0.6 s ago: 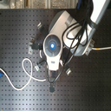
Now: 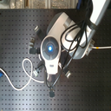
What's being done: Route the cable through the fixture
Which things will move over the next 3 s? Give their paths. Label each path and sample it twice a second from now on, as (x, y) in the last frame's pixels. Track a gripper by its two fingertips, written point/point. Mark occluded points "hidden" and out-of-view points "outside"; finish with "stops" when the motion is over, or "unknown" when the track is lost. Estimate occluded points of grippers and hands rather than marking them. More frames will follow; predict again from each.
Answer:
white cable: (47, 64) (47, 63) (47, 63) (47, 62) (47, 62) stops
robot's right gripper: (53, 53)/(53, 52) (53, 52)/(53, 51) (54, 50)/(54, 49) (54, 48)/(54, 47) (53, 45)/(53, 44) (53, 44)/(53, 43) (52, 46)/(52, 44)

